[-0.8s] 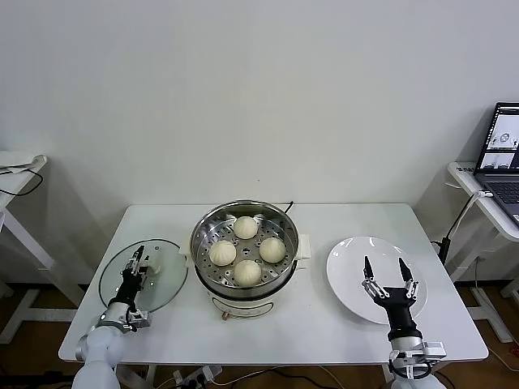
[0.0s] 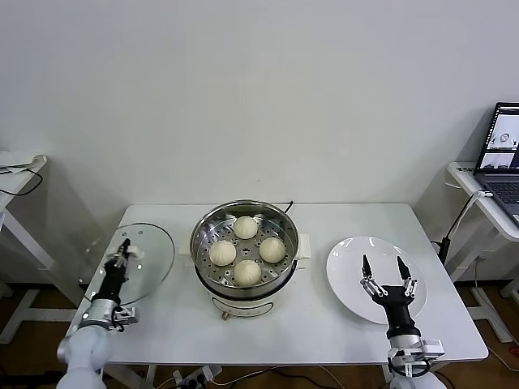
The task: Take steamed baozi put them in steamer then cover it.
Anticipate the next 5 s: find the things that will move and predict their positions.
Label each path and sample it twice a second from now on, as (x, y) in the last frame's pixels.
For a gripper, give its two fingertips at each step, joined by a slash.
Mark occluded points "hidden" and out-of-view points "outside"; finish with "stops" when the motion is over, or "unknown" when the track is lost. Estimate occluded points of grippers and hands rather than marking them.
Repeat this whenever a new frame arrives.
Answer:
glass lid with white handle: (127, 264) (111, 244) (170, 237) (197, 238) (225, 238) (246, 239) (246, 241) stops
robot's left gripper: (130, 238)/(131, 240) (110, 213)/(112, 216) (169, 204)/(170, 208) (220, 200)/(221, 204) (241, 204)/(242, 207) (251, 206)/(251, 209) (251, 208)/(251, 211) stops

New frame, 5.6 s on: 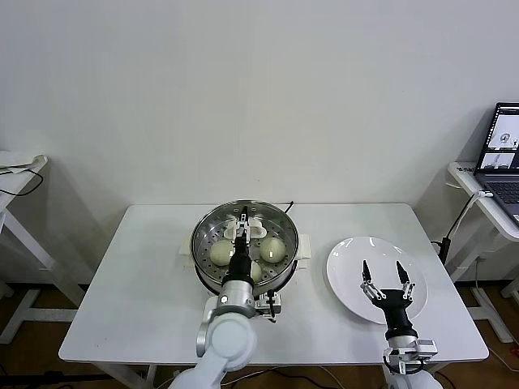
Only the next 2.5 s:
robot's left gripper: (246, 207)/(248, 225) (223, 205)/(232, 228) (165, 221)/(197, 240) (139, 242)/(178, 253) (132, 249)/(172, 258) (130, 251)/(170, 259)
robot's right gripper: (401, 263)/(368, 261) (403, 262)/(370, 261) (404, 257)/(371, 256) (399, 248)/(365, 249) stops

